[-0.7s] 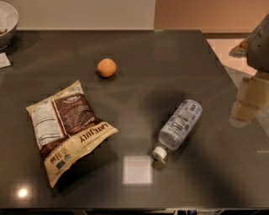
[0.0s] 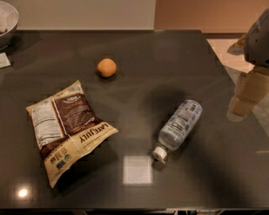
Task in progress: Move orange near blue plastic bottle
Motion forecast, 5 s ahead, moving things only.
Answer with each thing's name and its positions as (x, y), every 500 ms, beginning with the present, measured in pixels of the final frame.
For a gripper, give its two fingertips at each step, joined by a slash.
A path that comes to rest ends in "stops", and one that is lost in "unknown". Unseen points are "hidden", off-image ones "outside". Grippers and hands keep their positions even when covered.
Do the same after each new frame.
robot gripper: (233, 118)/(229, 50) (212, 103)/(213, 46) (190, 93)/(197, 44) (167, 84)/(180, 42) (148, 78)/(163, 41) (132, 74)/(149, 41) (121, 75)/(138, 43) (112, 76)/(127, 46) (105, 79)/(119, 49) (101, 80)/(114, 51) (102, 78)/(111, 57)

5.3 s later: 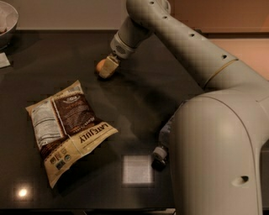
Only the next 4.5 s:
orange: (106, 68) (113, 66) (126, 66) (141, 70) (153, 78) (162, 88) (167, 97) (170, 102) (171, 102) (162, 94)
robot gripper: (103, 76)/(108, 62) (110, 75)/(116, 61) (122, 76)/(128, 60) (137, 80)/(142, 64) (149, 87)/(154, 71) (157, 99)/(161, 82) (162, 107)/(166, 90) (164, 113)/(170, 92) (162, 118)/(172, 82) (166, 109)/(175, 74)

